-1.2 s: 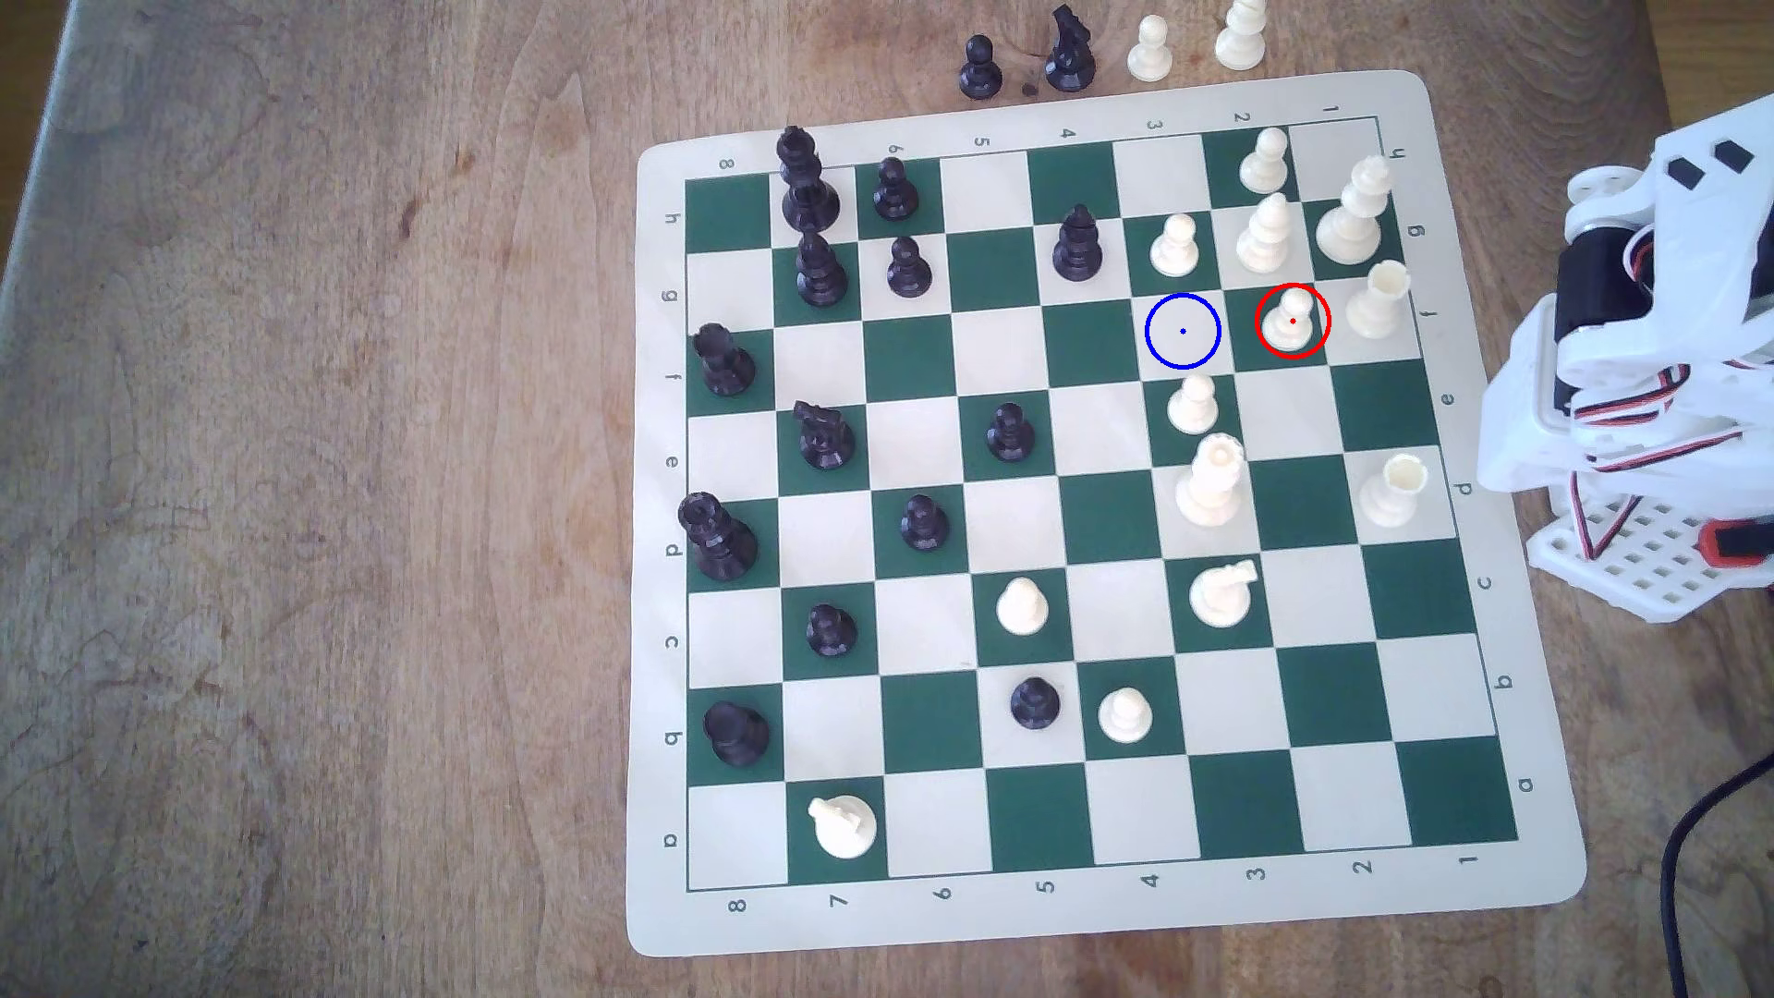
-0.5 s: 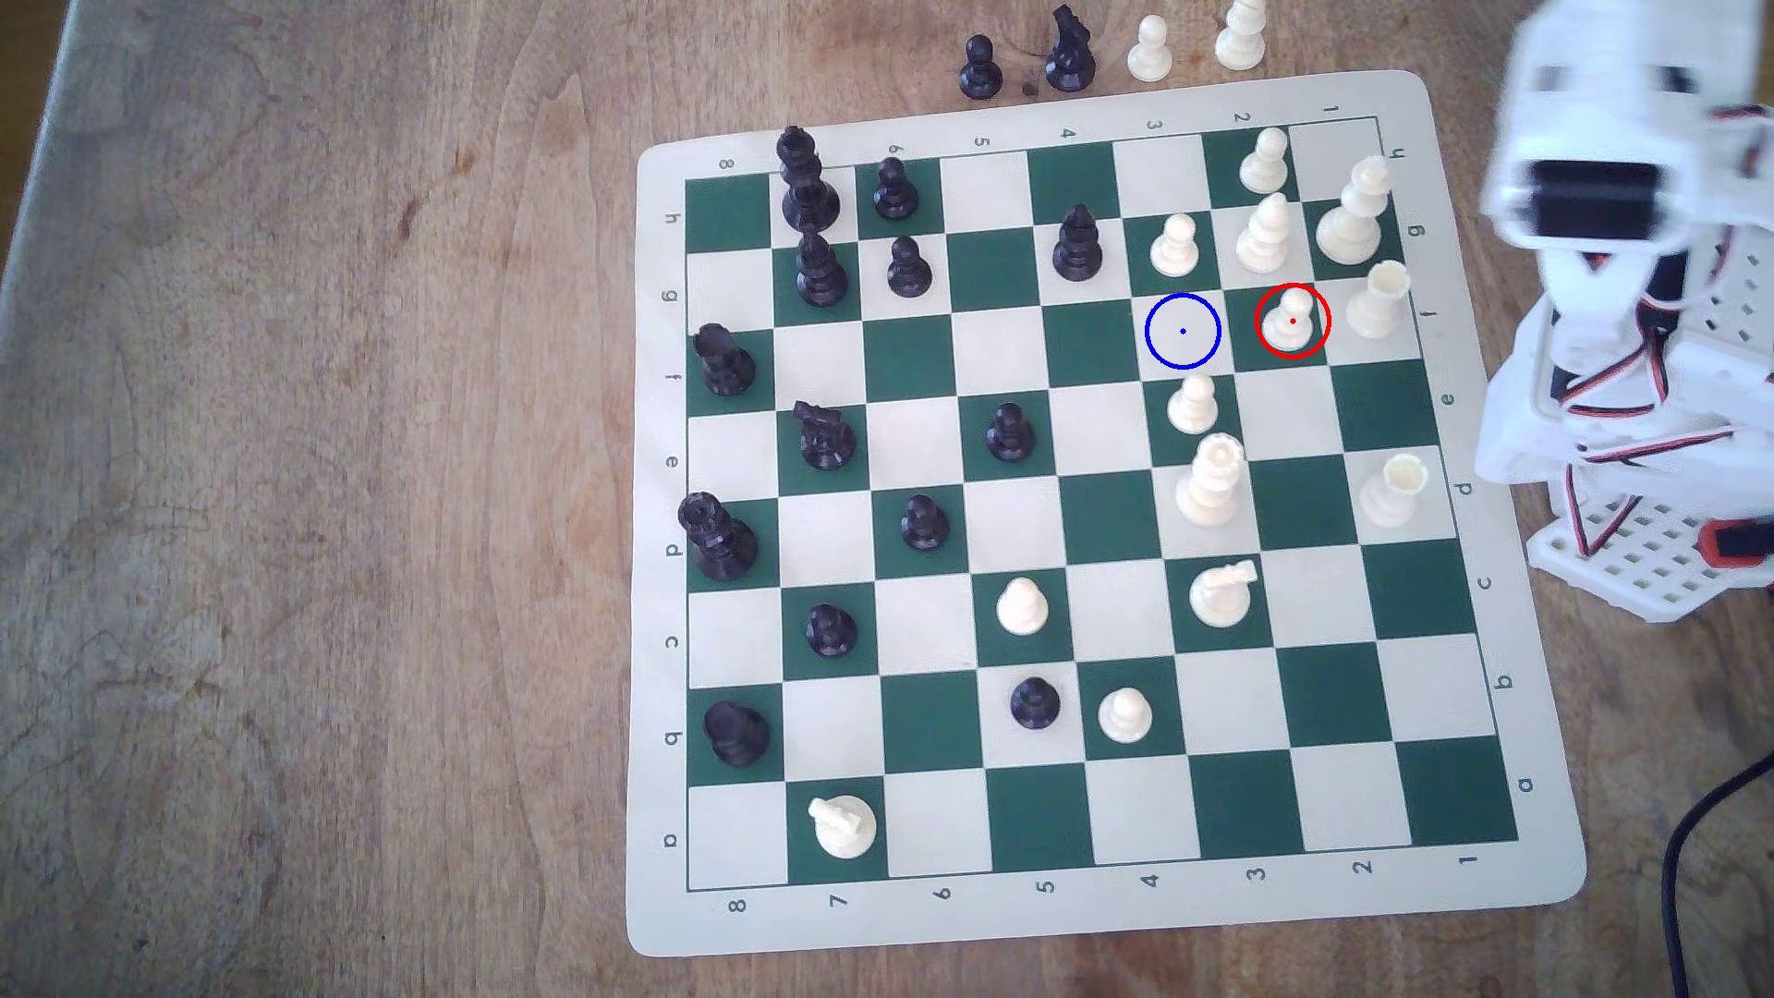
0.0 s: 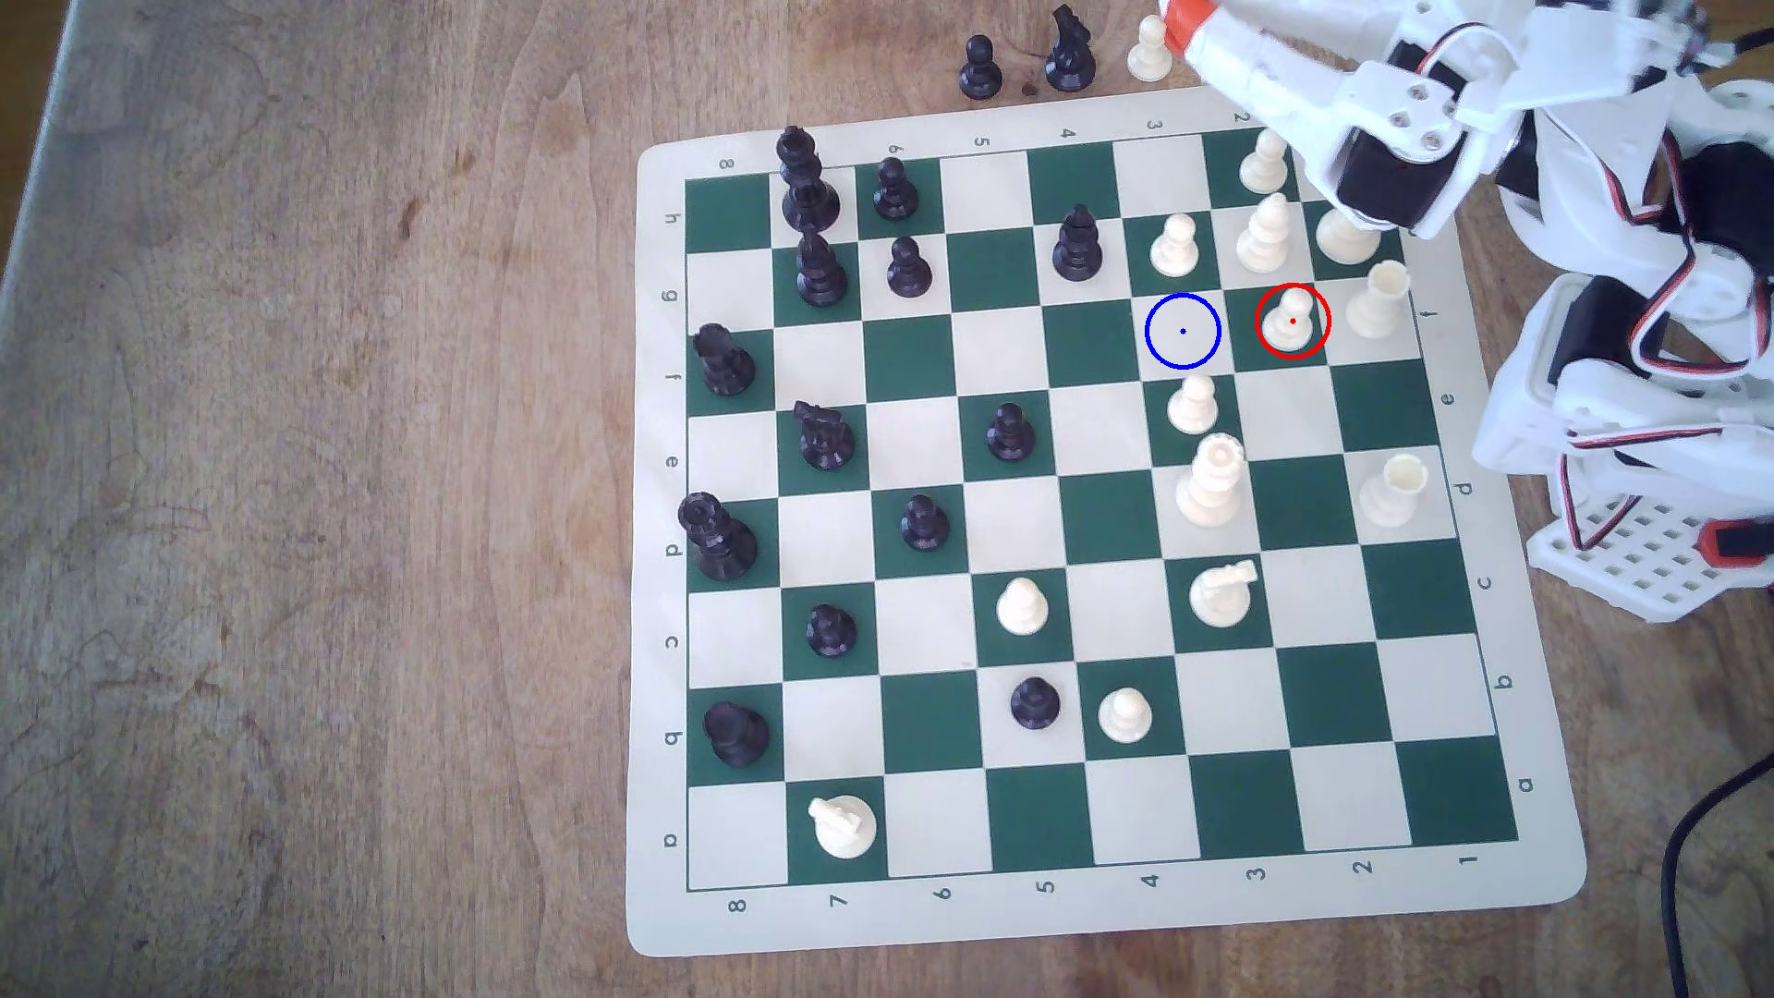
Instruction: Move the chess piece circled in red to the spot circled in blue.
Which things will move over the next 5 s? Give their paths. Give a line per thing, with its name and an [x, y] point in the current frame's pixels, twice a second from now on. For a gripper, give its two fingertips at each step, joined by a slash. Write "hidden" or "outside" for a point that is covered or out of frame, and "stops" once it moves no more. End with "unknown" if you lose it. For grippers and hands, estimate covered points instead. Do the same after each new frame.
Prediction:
white pawn: [1289, 319] [1289, 319] [1289, 319] [1289, 319] [1289, 319] [1289, 319] [1289, 319] [1289, 319] [1292, 310] [1261, 303] [1220, 306]
gripper: [1141, 49]/[1141, 48] [1281, 200]/[1298, 176] [1322, 286]/[1356, 241] [1291, 304]/[1320, 264] [1291, 318]/[1315, 284] [1274, 320]/[1295, 290] [1271, 334]/[1287, 309] [1263, 330]/[1275, 311] [1269, 329]/[1277, 317] [1235, 316]/[1241, 303] [1182, 330]/[1188, 317]

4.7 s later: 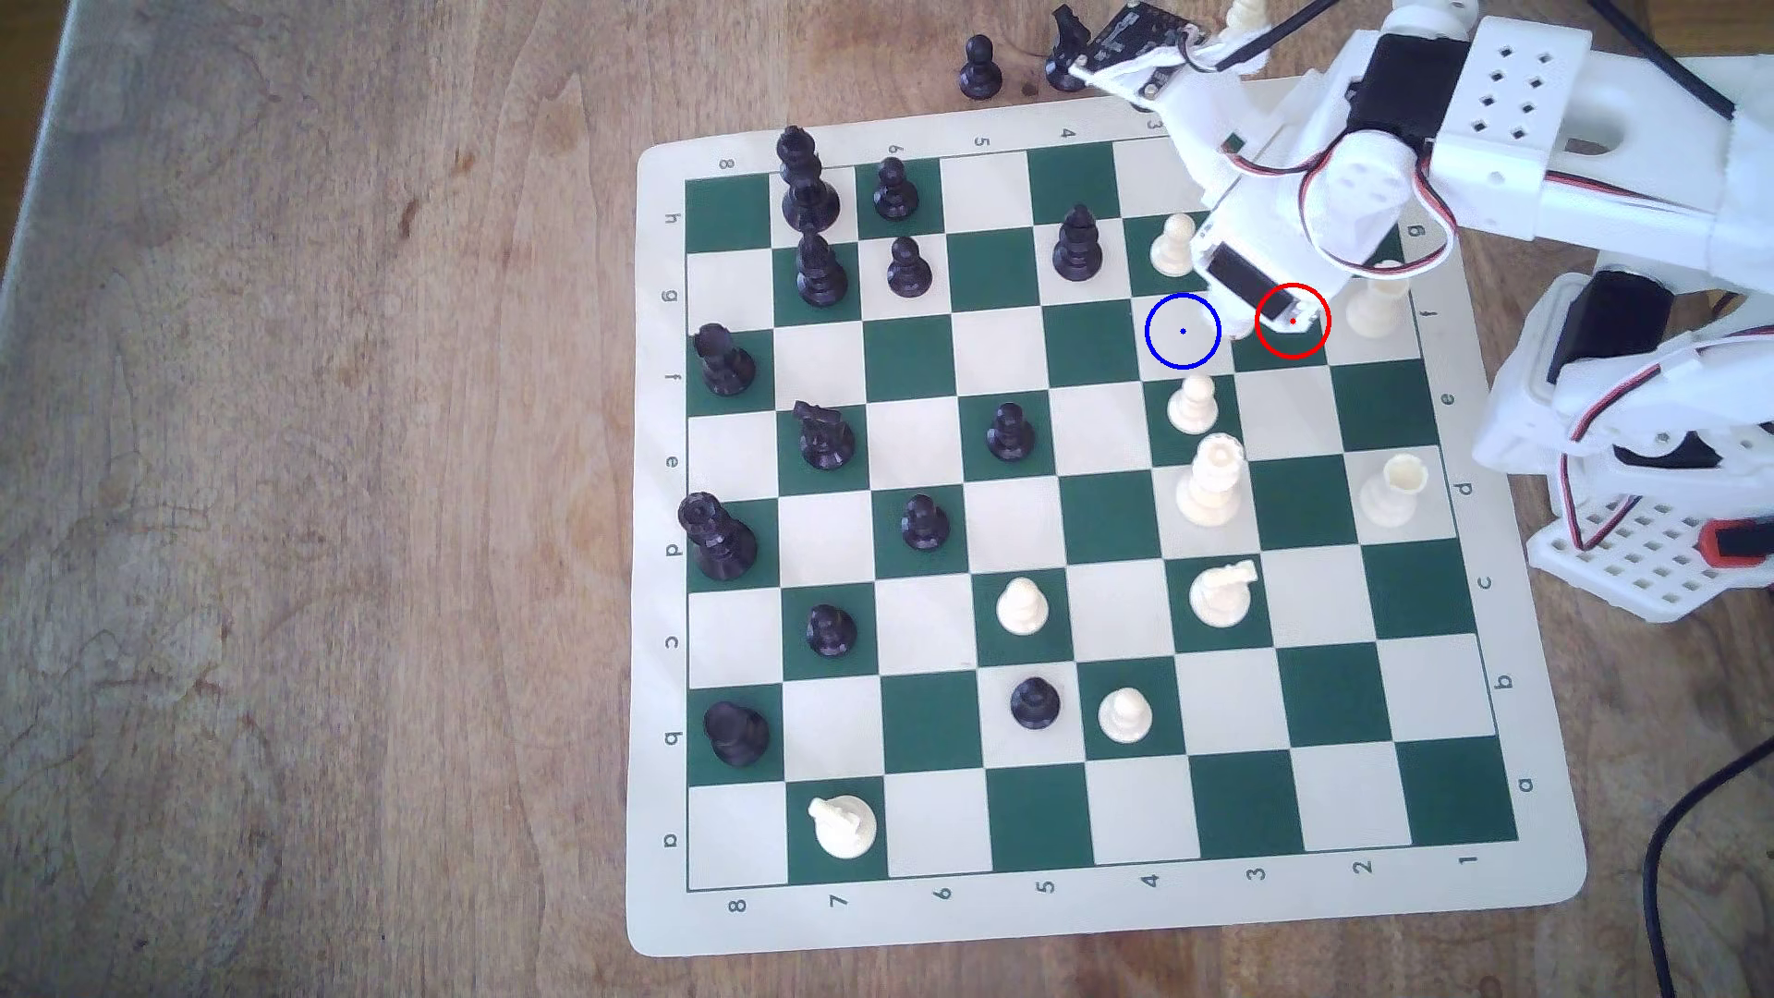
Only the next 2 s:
white pawn: [1239, 302] [1208, 309] [1186, 317] stops
gripper: [1213, 322]/[1219, 309] [1168, 331]/[1175, 319] stops

